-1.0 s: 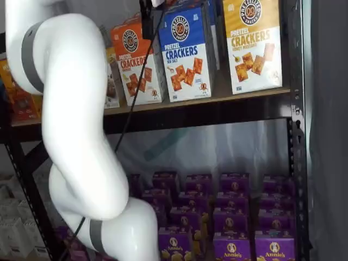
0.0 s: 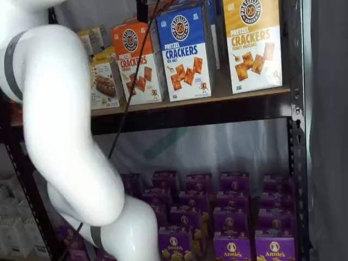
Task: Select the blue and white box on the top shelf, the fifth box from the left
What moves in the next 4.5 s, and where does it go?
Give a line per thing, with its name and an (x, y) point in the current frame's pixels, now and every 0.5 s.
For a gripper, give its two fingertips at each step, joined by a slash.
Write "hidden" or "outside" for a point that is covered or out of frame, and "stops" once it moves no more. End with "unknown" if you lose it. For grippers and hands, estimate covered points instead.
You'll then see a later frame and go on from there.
blue and white pretzel crackers box: (186, 53) (186, 53) (186, 54) (186, 54) (185, 55) (185, 55) (185, 55) (184, 55) (180, 56) (176, 57)
robot gripper: (142, 21)/(146, 22) (159, 21)/(163, 22) (167, 29)/(172, 28) (170, 34)/(174, 32) (169, 35)/(174, 34) (170, 36)/(175, 34) (171, 37)/(175, 35) (170, 37)/(175, 35) (166, 36)/(171, 34) (160, 35)/(165, 34)

